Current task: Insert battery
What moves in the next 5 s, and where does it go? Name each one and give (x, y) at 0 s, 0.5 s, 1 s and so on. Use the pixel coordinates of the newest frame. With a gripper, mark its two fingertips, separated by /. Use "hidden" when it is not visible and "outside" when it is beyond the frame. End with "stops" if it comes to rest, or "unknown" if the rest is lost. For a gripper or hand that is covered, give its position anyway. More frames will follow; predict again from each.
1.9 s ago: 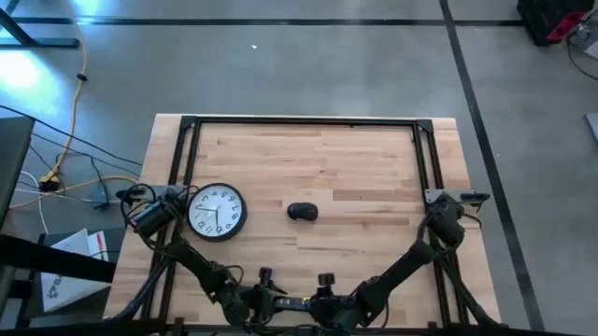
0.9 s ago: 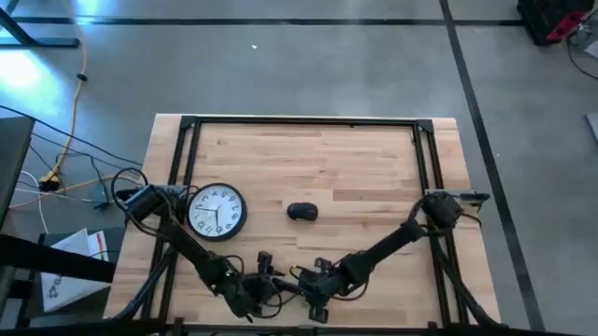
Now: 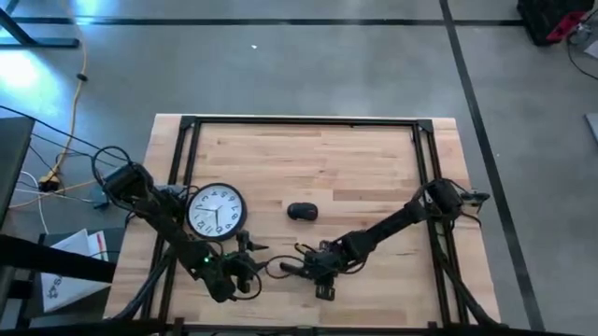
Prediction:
left gripper: (269, 247)/(266, 264) (275, 249)/(271, 267) (281, 251)/(277, 270) (291, 256)/(288, 273) (298, 259)/(295, 274) (295, 260)/(293, 276) (296, 258)/(294, 274) (298, 257)/(297, 273) stops

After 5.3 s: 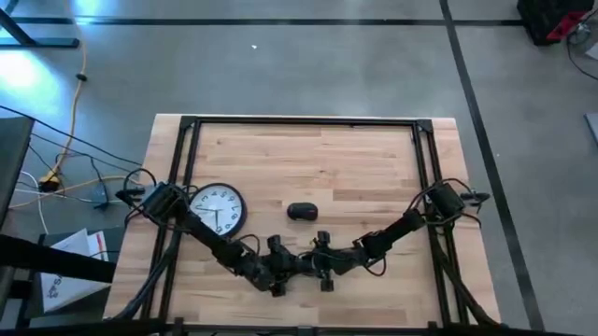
left gripper: (298, 259)/(297, 269) (296, 259)/(295, 269) (296, 259)/(295, 269) (296, 259)/(295, 269) (296, 259)/(295, 268) (296, 259)/(295, 268) (296, 259)/(295, 268) (296, 259)/(295, 268) (293, 259)/(292, 268) (289, 259)/(288, 269) (282, 260)/(281, 269)

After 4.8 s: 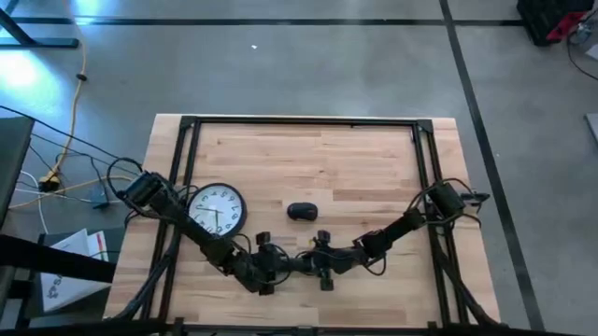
black battery cover: (285, 264) (279, 264) (275, 265) (262, 266) stops
left gripper: (286, 259)/(285, 269) (277, 260)/(276, 270) (272, 260)/(271, 270) (258, 259)/(255, 269) (262, 251)/(256, 268) (273, 227)/(278, 240) (289, 199)/(291, 216) (296, 197)/(295, 216) stops
right gripper: (300, 259)/(300, 272) (300, 259)/(300, 272) (300, 259)/(300, 272) (300, 258)/(300, 272) (302, 256)/(303, 273) (313, 231)/(317, 252) (338, 169)/(338, 187) (342, 139)/(344, 153) (339, 126)/(340, 137) stops

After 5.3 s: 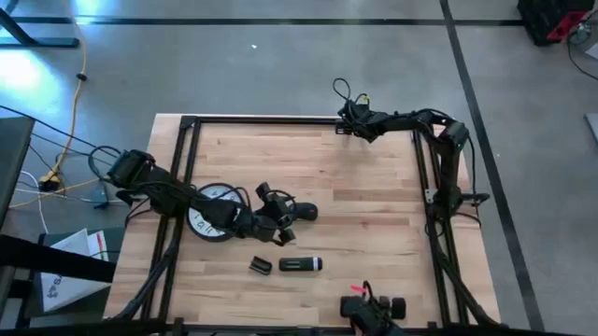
left gripper: (296, 197)/(294, 217) (295, 203)/(295, 221) (289, 223)/(290, 238) (281, 245)/(282, 259) (268, 277)/(269, 292) (282, 284)/(282, 296) (285, 255)/(287, 268) (284, 230)/(289, 243) (274, 219)/(280, 230) (272, 211)/(280, 220) (274, 207)/(282, 216)
right gripper: (337, 122)/(338, 133) (335, 128)/(336, 141) (321, 168)/(323, 184) (309, 208)/(312, 227) (302, 252)/(307, 273) (300, 253)/(306, 273) (296, 257)/(308, 267) (294, 260)/(309, 263) stops

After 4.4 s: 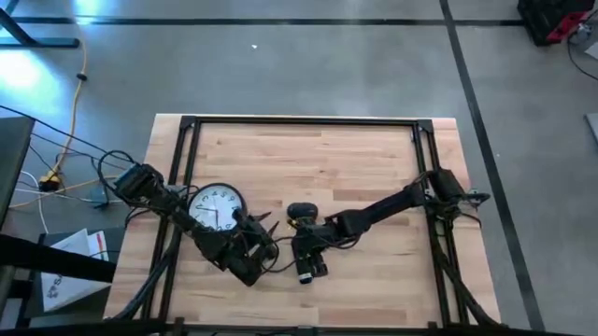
left gripper: (272, 212)/(279, 221) (273, 208)/(282, 217) (274, 207)/(282, 216) (274, 207)/(282, 216) (278, 212)/(285, 222) (282, 218)/(287, 229) (284, 221)/(289, 233) (287, 233)/(290, 247) (288, 242)/(291, 256) (289, 250)/(292, 263) (291, 249)/(294, 262)

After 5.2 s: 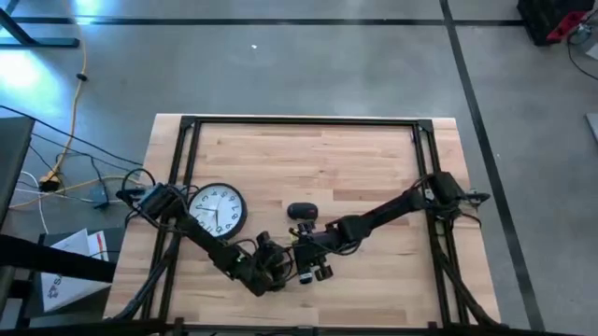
left gripper: (292, 248)/(294, 261) (292, 248)/(294, 261) (292, 248)/(294, 261) (292, 248)/(294, 261) (291, 248)/(294, 261) (289, 247)/(292, 260) (283, 240)/(286, 252) (275, 225)/(279, 236) (280, 213)/(283, 224) (293, 202)/(293, 216) (292, 196)/(292, 209)
right gripper: (295, 259)/(309, 260) (295, 258)/(309, 259) (294, 258)/(308, 259) (294, 257)/(308, 257) (292, 256)/(309, 255) (291, 243)/(307, 245) (297, 200)/(305, 214) (331, 156)/(339, 168) (356, 133)/(368, 144) (376, 124)/(392, 133) (377, 127)/(394, 134)

